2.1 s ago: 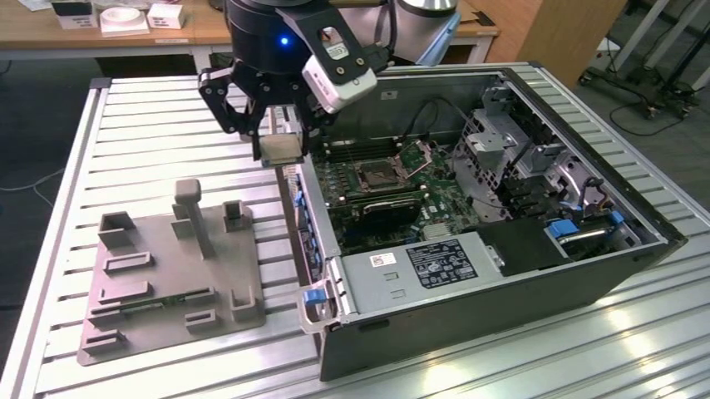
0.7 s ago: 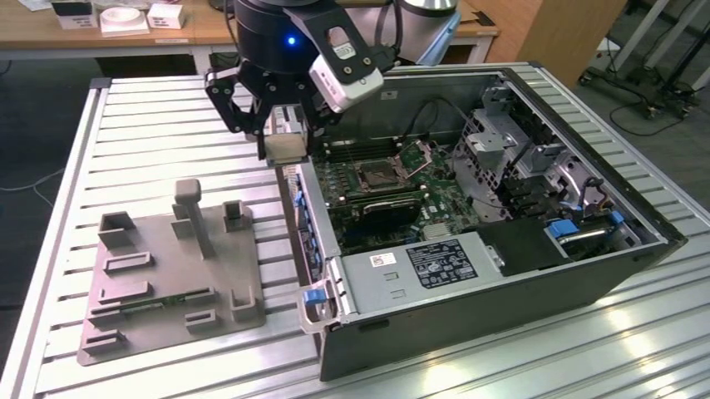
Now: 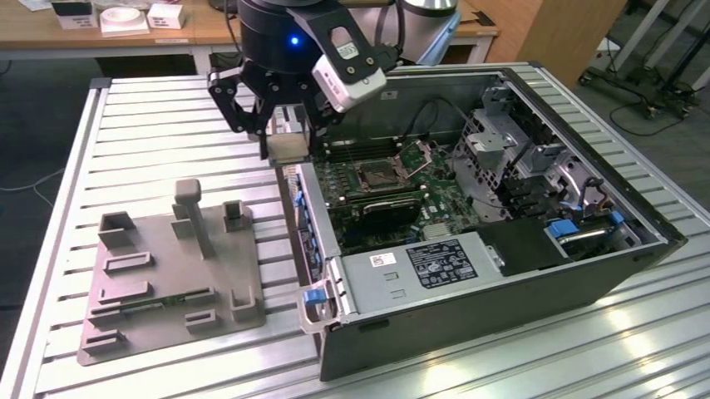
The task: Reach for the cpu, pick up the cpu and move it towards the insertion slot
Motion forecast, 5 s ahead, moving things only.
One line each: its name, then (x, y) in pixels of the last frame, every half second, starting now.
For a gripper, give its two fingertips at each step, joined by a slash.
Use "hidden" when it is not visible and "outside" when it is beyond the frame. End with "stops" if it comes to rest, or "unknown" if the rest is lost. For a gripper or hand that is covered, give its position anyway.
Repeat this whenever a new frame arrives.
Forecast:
square silver cpu: (287, 149) (289, 148) (291, 147) (293, 147) (295, 147) (297, 147) (301, 146) (303, 146) (306, 146) stops
gripper: (311, 149)/(271, 152) (312, 149)/(273, 152) (314, 148)/(274, 152) (316, 148)/(277, 152) (318, 148)/(279, 151) (320, 148)/(281, 151) (323, 148)/(284, 151) (325, 147)/(287, 151) (327, 147)/(289, 150) stops

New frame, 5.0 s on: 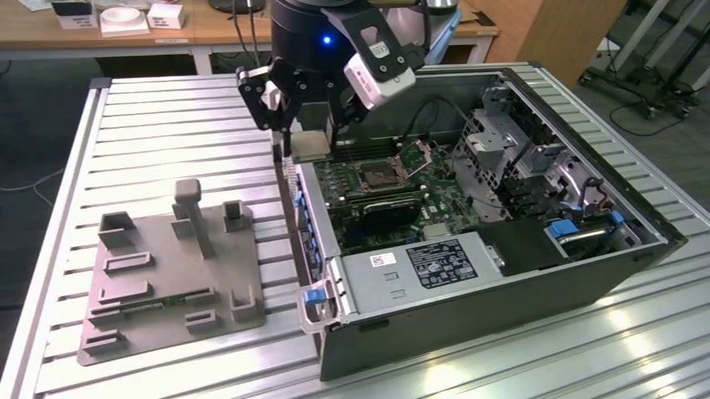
square silver cpu: (309, 145) (312, 145) (314, 145) (317, 144) (319, 144) (321, 144) (325, 144) (328, 143) (332, 143) (336, 143) (339, 142)
gripper: (331, 147)/(293, 150) (333, 147)/(296, 150) (336, 146)/(298, 150) (338, 146)/(300, 149) (340, 146)/(302, 149) (343, 146)/(305, 149) (345, 145)/(308, 149) (348, 145)/(311, 148) (352, 145)/(315, 148) (355, 145)/(319, 148) (358, 144)/(322, 147)

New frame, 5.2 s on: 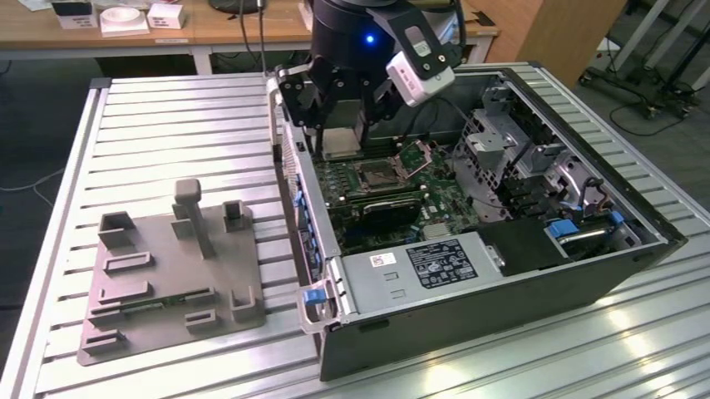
square silver cpu: (341, 142) (342, 142) (342, 142) (349, 141) (357, 140) (361, 137) (366, 135) (370, 132) (375, 129) (378, 128) (382, 127)
gripper: (360, 144)/(323, 147) (361, 144)/(324, 147) (361, 144)/(325, 147) (365, 144)/(329, 147) (376, 143)/(341, 146) (382, 140)/(348, 143) (385, 138)/(351, 141) (388, 135)/(354, 138) (391, 131)/(358, 134) (397, 128)/(365, 131) (399, 128)/(367, 131)

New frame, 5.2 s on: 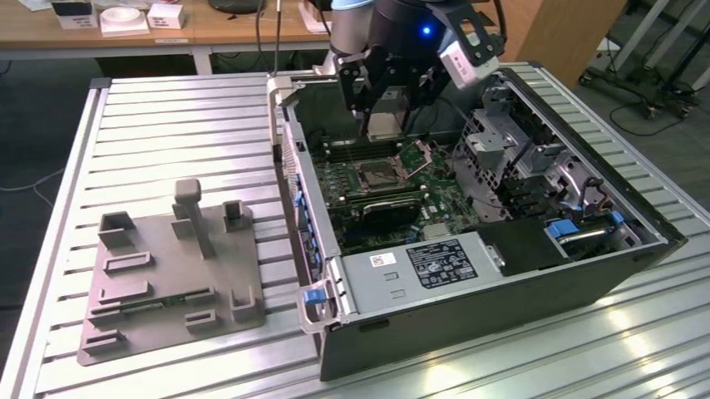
square silver cpu: (384, 126) (386, 126) (388, 125) (390, 125) (391, 125) (392, 124) (392, 123) (393, 122) (395, 119) stops
gripper: (399, 128)/(367, 131) (400, 128)/(368, 131) (402, 128)/(370, 130) (405, 128)/(373, 130) (407, 128)/(375, 130) (408, 127)/(377, 130) (409, 127)/(377, 129) (407, 124)/(376, 126) (407, 121)/(376, 123) (409, 119)/(379, 121) (413, 118)/(383, 120)

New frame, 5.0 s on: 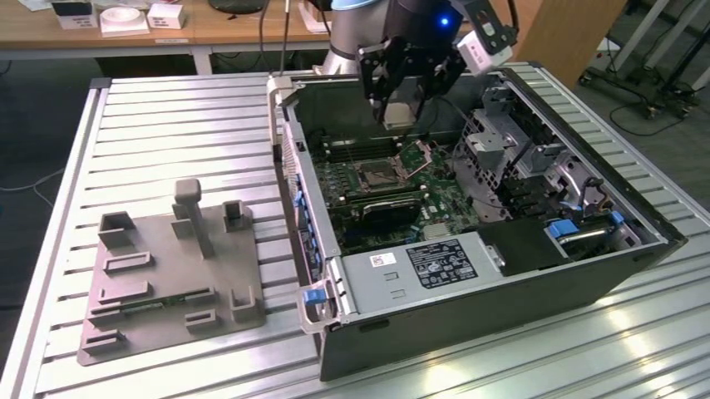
square silver cpu: (398, 115) (401, 114) (404, 113) (406, 112) (408, 111) (411, 111) stops
gripper: (413, 118)/(383, 120) (416, 117)/(386, 119) (419, 116)/(389, 118) (421, 115)/(391, 117) (422, 114)/(393, 116) (424, 114)/(395, 116) (425, 113)/(396, 115) stops

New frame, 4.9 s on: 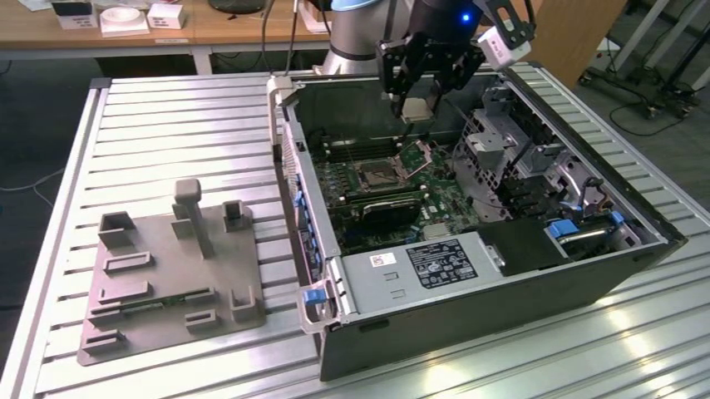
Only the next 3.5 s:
square silver cpu: (416, 110) (415, 107) (413, 104) (412, 101) (412, 101) (411, 100) (409, 98) (407, 94)
gripper: (429, 112)/(400, 114) (429, 110)/(400, 112) (425, 105)/(397, 107) (424, 104)/(396, 105) (424, 104)/(396, 105) (424, 104)/(396, 105) (423, 102)/(395, 103) (420, 97)/(392, 98)

